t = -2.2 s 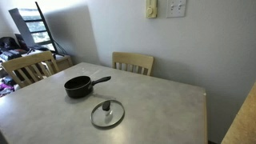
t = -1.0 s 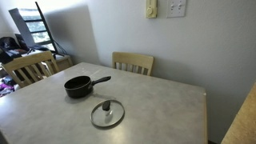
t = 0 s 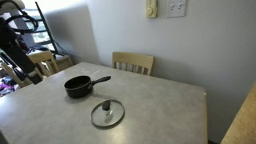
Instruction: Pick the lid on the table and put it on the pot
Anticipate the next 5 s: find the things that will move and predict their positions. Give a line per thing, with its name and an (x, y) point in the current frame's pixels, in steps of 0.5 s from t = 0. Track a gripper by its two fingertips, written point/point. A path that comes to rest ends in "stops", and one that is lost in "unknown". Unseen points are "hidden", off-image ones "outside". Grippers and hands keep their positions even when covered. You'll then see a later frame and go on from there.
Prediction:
gripper: (39, 81)/(28, 77) (58, 90)/(46, 84) (78, 102)/(61, 97) (84, 105)/(65, 101) (101, 98)/(84, 97) (108, 95)/(92, 93) (120, 104)/(103, 103) (119, 106)/(103, 106) (115, 101)/(99, 101) (116, 105)/(100, 104) (113, 108)/(101, 107)

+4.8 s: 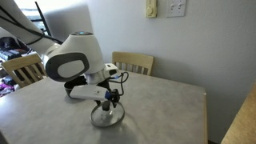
glass lid with black knob: (108, 113) (108, 113) (109, 106) (110, 99) (110, 90) (104, 81) (96, 76) (83, 70) (73, 71) (72, 75) (73, 77)
gripper: (115, 107)/(100, 105) (111, 109)/(104, 108) (111, 108)/(104, 107) (114, 97)/(107, 97) (112, 84)/(106, 85) (106, 75)/(100, 76) (98, 70)/(92, 71) (84, 64)/(78, 65) (74, 64)/(68, 65) (74, 70)/(68, 71) (75, 72)/(70, 73)

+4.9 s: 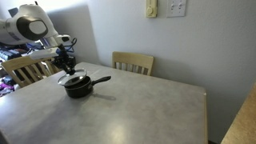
glass lid with black knob: (72, 78) (75, 77) (76, 77) (81, 82) (83, 82) (84, 82) (86, 82) (87, 82) (89, 82) (91, 82) (92, 82)
black saucepan: (82, 86) (82, 86) (82, 86) (85, 86) (86, 86) (87, 86) (89, 86) (90, 86) (92, 86) (94, 86) (95, 86)
gripper: (74, 72)/(69, 73) (77, 72)/(72, 72) (77, 72)/(72, 73) (84, 77)/(78, 78) (85, 77)/(80, 77) (87, 77)/(82, 77) (89, 77)/(83, 78) (91, 77)/(85, 78) (92, 77)/(87, 78) (95, 78)/(89, 79) (95, 78)/(89, 79)

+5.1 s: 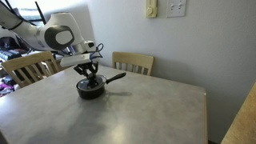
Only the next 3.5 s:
gripper: (95, 78)/(89, 79) (95, 78)/(89, 79) (95, 78)/(89, 79) (91, 77)/(86, 79) (90, 78)/(84, 80) (92, 78)/(83, 81) (93, 72)/(79, 77) (91, 65)/(76, 70)

